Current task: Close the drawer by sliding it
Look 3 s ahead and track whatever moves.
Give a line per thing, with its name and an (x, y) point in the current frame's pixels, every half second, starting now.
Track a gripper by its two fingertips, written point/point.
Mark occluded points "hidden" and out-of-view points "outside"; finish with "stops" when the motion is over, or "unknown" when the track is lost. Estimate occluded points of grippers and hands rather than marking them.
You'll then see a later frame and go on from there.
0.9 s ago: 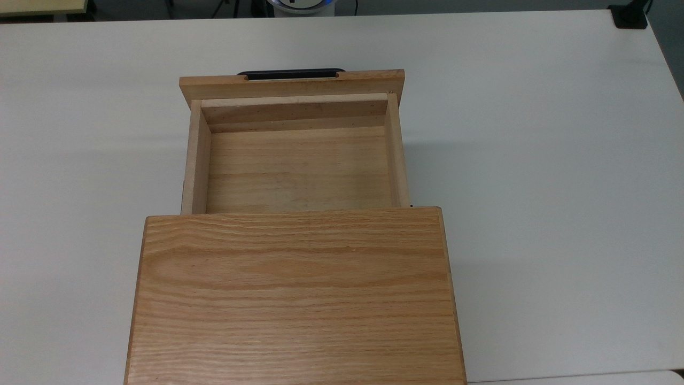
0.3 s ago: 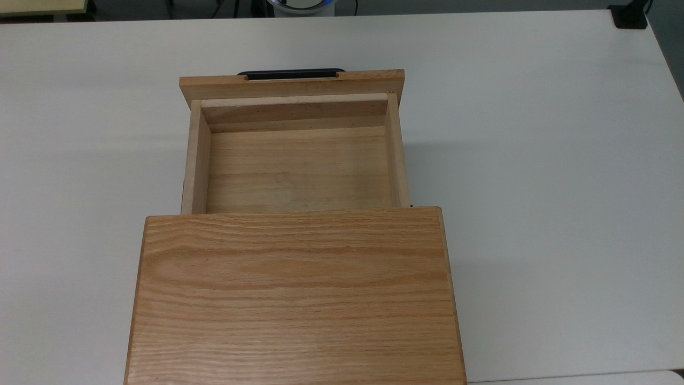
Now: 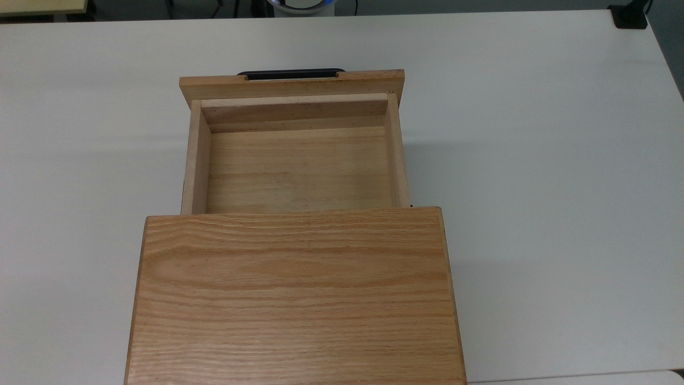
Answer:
wooden drawer with black handle: (295, 153) (295, 153) (295, 155) (295, 197) (296, 267) (297, 304) (297, 304)
black robot gripper: outside outside (280, 64)/(285, 64) (295, 127)/(300, 127) (300, 193)/(305, 193) (302, 226)/(308, 226) (288, 198)/(304, 199)

